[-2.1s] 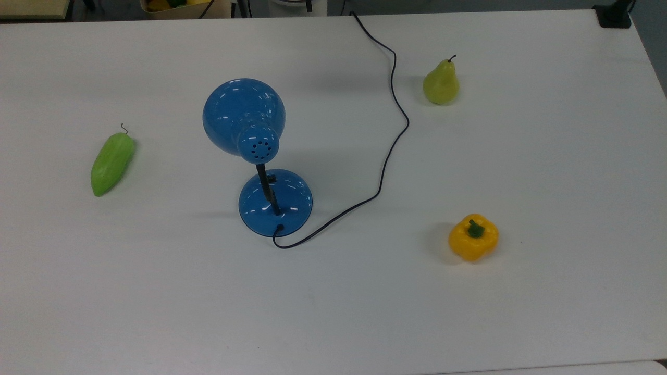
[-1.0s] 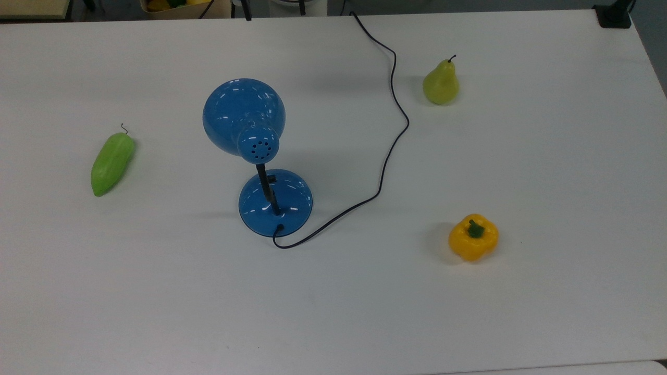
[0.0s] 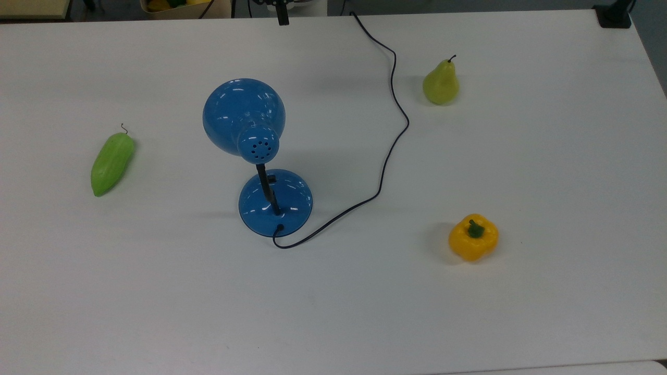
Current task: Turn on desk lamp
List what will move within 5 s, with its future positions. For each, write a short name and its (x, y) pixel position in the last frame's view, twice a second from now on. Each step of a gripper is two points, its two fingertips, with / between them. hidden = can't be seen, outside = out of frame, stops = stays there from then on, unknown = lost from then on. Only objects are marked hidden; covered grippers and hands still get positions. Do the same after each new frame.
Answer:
black two-finger robot gripper: (281, 24)/(287, 24) (282, 35)/(287, 34) (280, 53)/(285, 52) (277, 84)/(282, 84) (274, 111)/(279, 111) (269, 145)/(274, 145) (260, 160)/(265, 160) (255, 174)/(260, 174) (260, 179)/(265, 179) (270, 180)/(275, 180) (271, 181)/(276, 181)

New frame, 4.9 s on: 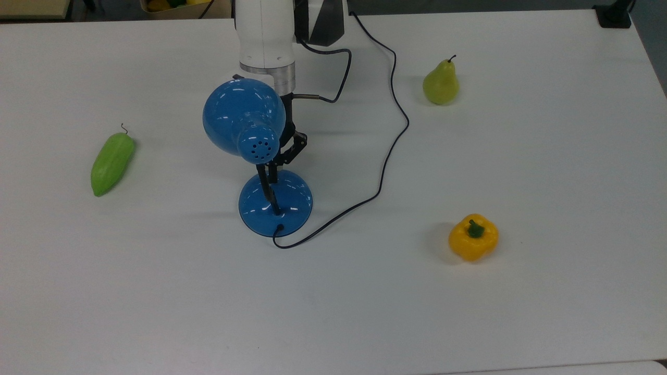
black two-finger robot gripper: (271, 181)/(276, 181) (271, 182)/(276, 182) (271, 183)/(276, 183) (271, 183)/(276, 183) (271, 183)/(276, 183) (271, 183)/(276, 183) (272, 184)/(277, 184) (270, 183)/(275, 183) (272, 162)/(277, 162) (271, 121)/(284, 120) (252, 50)/(299, 53)

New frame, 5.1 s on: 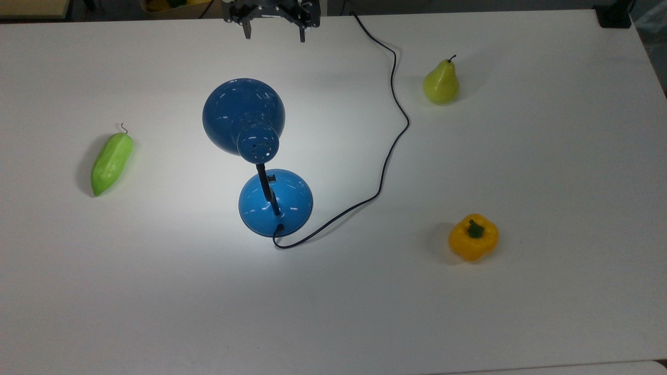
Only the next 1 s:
black two-finger robot gripper: (248, 37)/(302, 41) outside (250, 18)/(315, 15)

